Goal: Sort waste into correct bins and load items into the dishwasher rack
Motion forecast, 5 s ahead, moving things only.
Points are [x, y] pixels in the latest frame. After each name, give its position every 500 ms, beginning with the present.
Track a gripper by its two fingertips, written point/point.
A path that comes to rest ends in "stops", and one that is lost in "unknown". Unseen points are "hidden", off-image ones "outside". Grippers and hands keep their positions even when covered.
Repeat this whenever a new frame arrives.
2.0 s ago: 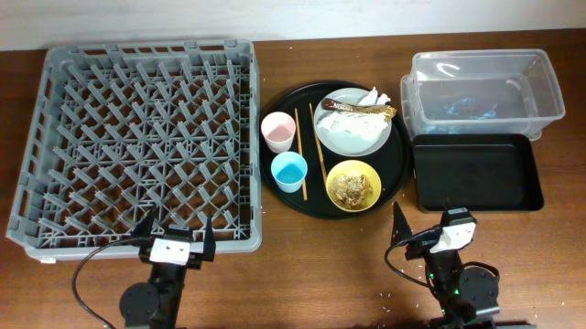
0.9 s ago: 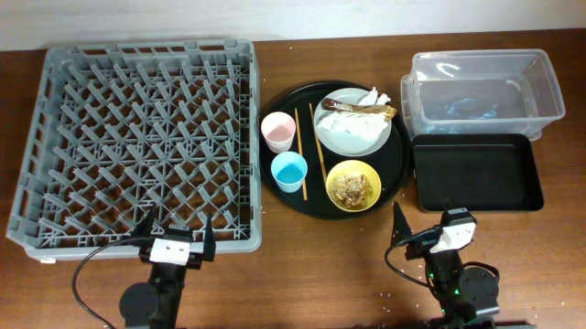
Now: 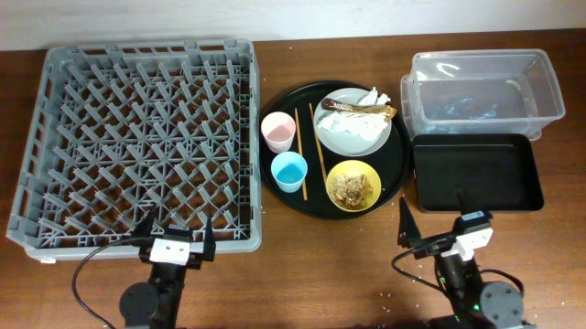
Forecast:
brown and gold wrapper: [359, 108] [359, 108] [359, 108] [359, 108] [359, 108] hidden hidden hidden [454, 105] hidden [465, 102]
robot's right gripper: [403, 198]/[453, 185] [405, 181]/[458, 161] [365, 107]/[408, 90] [354, 96]/[388, 103] [335, 96]/[361, 111] [337, 101]/[356, 112] [347, 104]/[347, 104] [447, 58]/[447, 58] [442, 66]/[464, 84] [347, 81]/[382, 90] [339, 118]/[372, 124]

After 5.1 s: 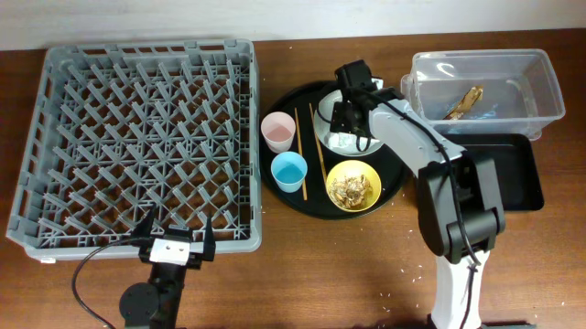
crumpled white napkin: [358, 122] [356, 122] [379, 116] [408, 108] [437, 99] [443, 97] stops
yellow bowl: [353, 186] [353, 186] [353, 186] [353, 186] [353, 186] [353, 186] [353, 186] [355, 185] [356, 184] [357, 184] [369, 175]
food scraps: [351, 190] [351, 190] [351, 190] [351, 190] [351, 190] [351, 190] [351, 190] [352, 189] [353, 189] [353, 188] [367, 181]
robot's right gripper: [341, 121]/[374, 126] [359, 130]/[361, 130] [392, 76]/[392, 76] [459, 68]/[463, 70] [437, 73]/[465, 87] [399, 99]/[436, 105] [332, 147]/[361, 148] [320, 166]/[338, 167] [324, 173]/[338, 176] [330, 179]/[331, 179] [335, 178]/[335, 178]

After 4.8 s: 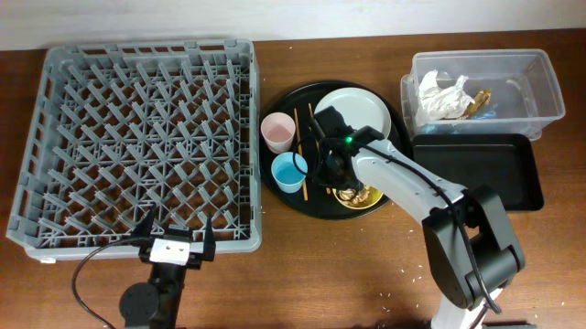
yellow bowl: [357, 184] [386, 163] [430, 143] [435, 146] [440, 149] [445, 148] [451, 146] [457, 144] [404, 153] [369, 167] [369, 175]
food scraps: [353, 188] [387, 169] [436, 153] [442, 163] [448, 173] [450, 176] stops
robot's right gripper: [332, 181]/[333, 181] [362, 155]/[362, 155] [415, 136]/[415, 136] [440, 145]/[441, 145] [448, 141]/[448, 141] [467, 134]/[467, 134] [473, 135]/[473, 135] [471, 135]/[471, 135] [411, 139]/[411, 139] [345, 166]/[345, 166] [345, 175]/[355, 174]

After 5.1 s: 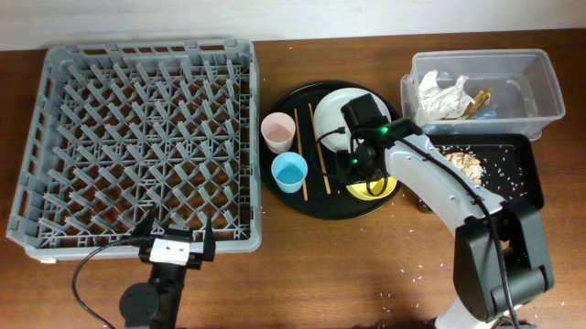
blue cup: [289, 172] [289, 172] [289, 172] [289, 171] [289, 170] [294, 162] [320, 136] [317, 136] [280, 140] [259, 144] [250, 149]
robot's left gripper: [155, 206]/[206, 212] [155, 206]/[206, 212] [155, 206]/[206, 212] [155, 206]/[206, 212] [153, 204]/[205, 209] [143, 206]/[197, 209] [180, 162]/[226, 174] [248, 136]/[259, 150] [264, 155]/[262, 152] [262, 155]/[259, 151] [257, 153]/[254, 150]
robot's right gripper: [344, 175]/[354, 173] [314, 147]/[329, 145] [293, 162]/[307, 159] [298, 165]/[308, 164] [303, 167]/[303, 167] [306, 156]/[307, 156] [343, 132]/[344, 132] [335, 132]/[335, 132] [295, 137]/[295, 137] [275, 137]/[276, 137] [265, 147]/[265, 147]

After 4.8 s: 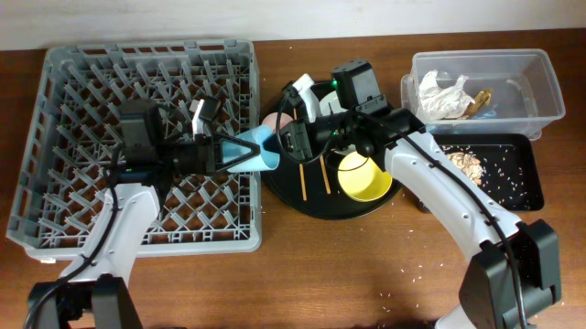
blue cup: [251, 151] [248, 145] [232, 119] [222, 149] [221, 182] [228, 191] stops
pink cup: [278, 132] [278, 132] [278, 132] [278, 132] [278, 132] [278, 132] [279, 132] [281, 137] [283, 141] [291, 134] [299, 127]
robot's left gripper: [261, 154]/[258, 150] [255, 150]/[252, 148] [233, 122]/[237, 123] [198, 138]/[227, 132] [205, 181]/[235, 181] [209, 184]/[242, 185] [203, 167]/[241, 167] [162, 131]/[202, 123] [170, 131]/[210, 122] [249, 129]/[268, 126] [280, 132]/[279, 132]
robot's right gripper: [266, 146]/[266, 146] [260, 148]/[272, 142] [315, 125]/[333, 128] [323, 132]/[350, 135] [325, 136]/[354, 139] [326, 136]/[352, 138] [291, 116]/[323, 118] [293, 130]/[300, 132] [301, 139]/[301, 139] [357, 122]/[357, 122] [325, 121]/[325, 121]

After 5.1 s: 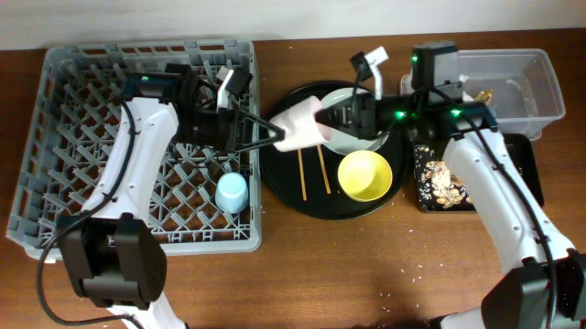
pink cup: [300, 125] [277, 119] [275, 117] [222, 109] [223, 130] [227, 146] [226, 147] hidden [226, 147] stops
robot's left gripper: [285, 133]/[283, 133] [288, 137]/[287, 136] [282, 136]/[282, 137] [203, 133]/[227, 132] [206, 149]/[233, 150] [201, 150]/[241, 152] [211, 112]/[251, 112] [271, 128]/[304, 133] [336, 156]/[358, 159] [333, 162]/[353, 163] [334, 171]/[348, 171]
robot's right gripper: [317, 117]/[317, 117] [291, 116]/[291, 116] [285, 116]/[294, 115] [312, 122]/[332, 124] [322, 131]/[344, 133] [322, 132]/[345, 134] [337, 132]/[359, 136] [392, 139]/[420, 146] [399, 141]/[427, 149] [401, 143]/[430, 152] [402, 143]/[431, 152]

